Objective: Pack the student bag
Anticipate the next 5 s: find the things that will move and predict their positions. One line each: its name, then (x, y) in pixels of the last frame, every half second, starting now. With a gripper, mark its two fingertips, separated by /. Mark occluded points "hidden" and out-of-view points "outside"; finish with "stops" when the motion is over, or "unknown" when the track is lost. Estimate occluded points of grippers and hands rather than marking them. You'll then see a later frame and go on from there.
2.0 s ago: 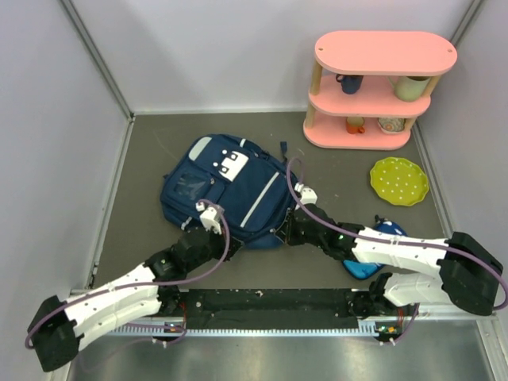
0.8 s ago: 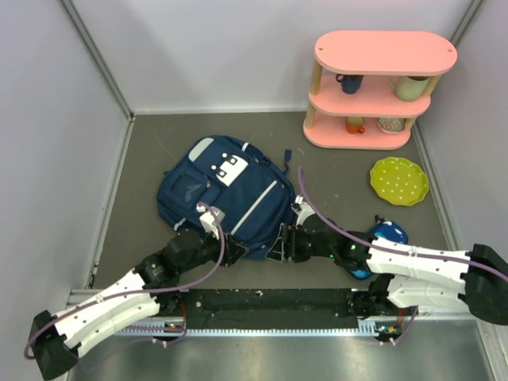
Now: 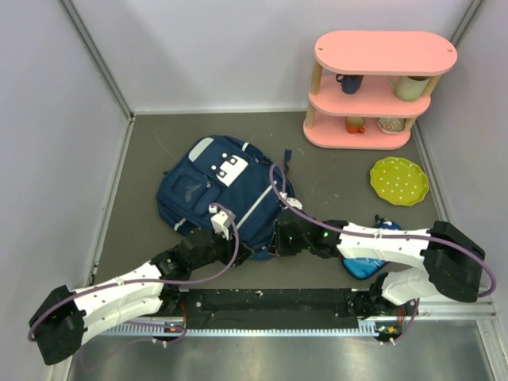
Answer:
robot's left gripper: (246, 248)/(253, 252) (248, 250)/(255, 254) (250, 252)/(255, 254) (278, 251)/(284, 257) (265, 242)/(272, 248) (245, 252)/(253, 256) (246, 252)/(255, 257) (247, 250)/(256, 254) (247, 249)/(256, 254) (245, 249)/(257, 254) (249, 245)/(264, 254)
robot's right gripper: (269, 251)/(269, 251) (281, 268)/(288, 267) (270, 251)/(279, 251) (287, 238)/(297, 240) (296, 235)/(308, 237) (269, 230)/(277, 228) (266, 240)/(272, 238) (269, 240)/(276, 238) (271, 243)/(272, 243) stops

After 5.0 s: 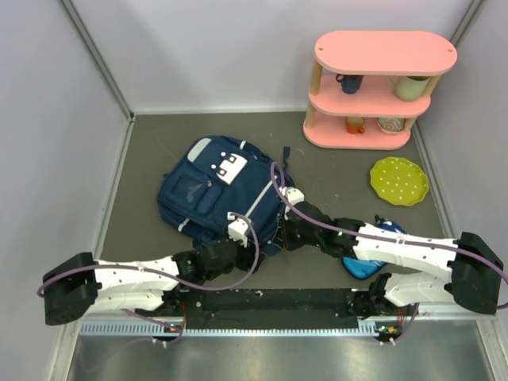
navy blue backpack: (226, 195) (227, 193) (227, 192) (228, 193) (226, 196) (225, 198) (225, 202) (225, 203) (225, 203) (225, 208) (218, 213)
robot's left gripper: (249, 244)/(265, 253) (252, 235)/(267, 246) (257, 235)/(270, 248) (265, 238)/(265, 238) (252, 249)/(252, 249) (243, 251)/(243, 251) (232, 246)/(245, 253) (263, 230)/(282, 246) (278, 231)/(287, 239) (273, 245)/(273, 245) (243, 258)/(243, 258)
robot's right gripper: (274, 240)/(274, 240) (275, 237)/(275, 237) (278, 236)/(278, 236) (280, 234)/(280, 234) (286, 226)/(286, 226) (294, 216)/(294, 216) (296, 222)/(296, 222) (298, 226)/(298, 225) (299, 224)/(299, 224) (300, 222)/(300, 222) (302, 213)/(302, 213)

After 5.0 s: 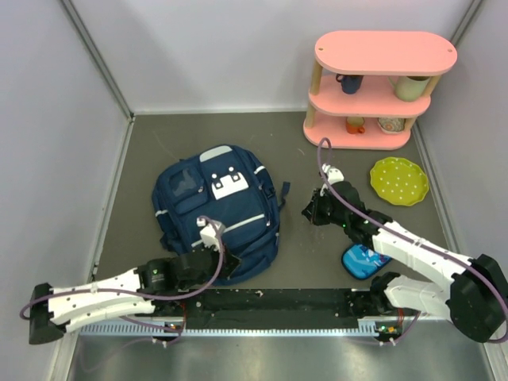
navy blue backpack: (217, 214) (215, 214) (215, 214) (214, 213) (213, 212) (211, 211) (210, 211) (211, 211) (222, 212) (240, 214) (245, 214)
robot's left gripper: (239, 259)/(239, 259) (232, 261)/(232, 261) (229, 258)/(229, 258) (227, 258)/(227, 258) (225, 257)/(225, 257) (222, 257)/(222, 257) (212, 255)/(212, 255) (212, 253)/(212, 253) (237, 259)/(237, 259) (242, 263)/(243, 263) (227, 243)/(243, 252)
robot's right gripper: (303, 211)/(303, 211) (280, 222)/(288, 218) (275, 248)/(281, 243) (265, 244)/(272, 239) (261, 240)/(264, 238) (264, 240)/(264, 240) (270, 228)/(270, 228) (272, 208)/(272, 208) (295, 210)/(296, 210) (306, 219)/(306, 219) (304, 201)/(325, 203)

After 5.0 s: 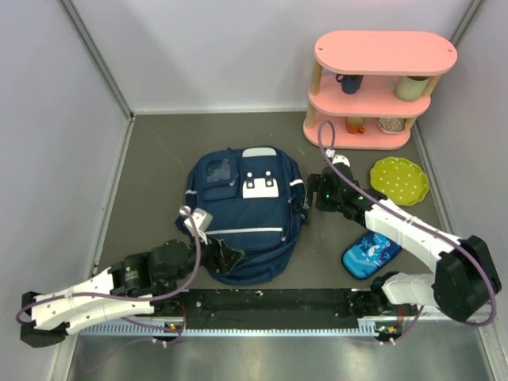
navy blue backpack: (245, 214) (245, 214) (245, 214) (249, 211) (250, 205) (245, 200) (242, 196) stops
robot's left gripper: (226, 242)/(243, 251) (197, 231)/(222, 230) (196, 233)/(220, 226) (221, 230)/(223, 230) (210, 201)/(210, 201) (204, 194)/(204, 194) (200, 181)/(201, 181) stops
robot's right gripper: (304, 200)/(325, 202) (296, 195)/(314, 194) (288, 197)/(305, 196) (293, 196)/(306, 195) (287, 200)/(293, 198) (289, 197)/(299, 192) (288, 202)/(295, 193) (284, 201)/(288, 193) (285, 204)/(286, 203) (285, 200)/(286, 200) (282, 198)/(284, 195)

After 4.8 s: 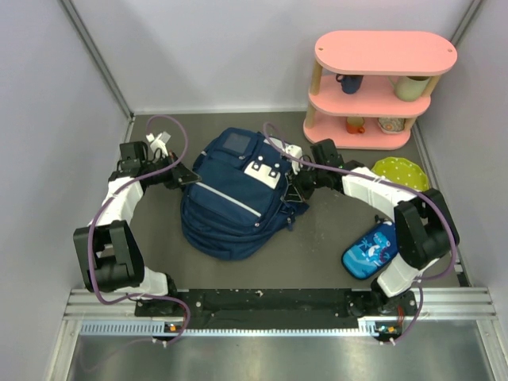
robot's left gripper: (200, 178)/(200, 178) (200, 178)/(200, 178) (200, 178)/(200, 178) (200, 178)/(200, 178) (200, 183)/(200, 183) (200, 183)/(200, 182) (200, 185)/(200, 185) (198, 183)/(199, 182) (178, 149)/(190, 143) (205, 224)/(219, 220) (211, 228)/(221, 222)
robot's right gripper: (284, 199)/(285, 197) (282, 199)/(286, 194) (283, 207)/(288, 200) (285, 203)/(285, 203) (285, 205)/(285, 204) (282, 226)/(282, 226) (263, 232)/(263, 232) (258, 237)/(262, 238) (281, 185)/(297, 186) (288, 183)/(307, 186) (286, 183)/(293, 185)

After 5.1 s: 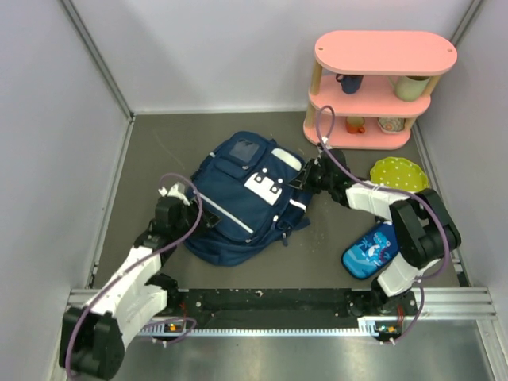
navy blue backpack: (246, 198) (238, 186) (237, 185) (237, 185) (237, 185) (237, 185) (237, 185) (236, 184) (236, 184) (236, 183) (241, 180)
robot's left gripper: (212, 222)/(219, 217) (188, 159)/(198, 154) (222, 205)/(233, 208) (221, 217)/(233, 219) (223, 216)/(233, 217) (229, 216)/(234, 216) (235, 215)/(237, 215) (235, 214)/(235, 214) (236, 215)/(236, 215) (236, 216)/(236, 216) (227, 220)/(227, 220)
robot's right gripper: (290, 186)/(290, 186) (272, 216)/(281, 218) (268, 193)/(281, 191) (270, 199)/(283, 198) (270, 202)/(283, 201) (270, 204)/(283, 202) (269, 205)/(282, 204) (266, 205)/(277, 206) (257, 206)/(268, 216) (263, 206)/(263, 206) (288, 190)/(288, 190)

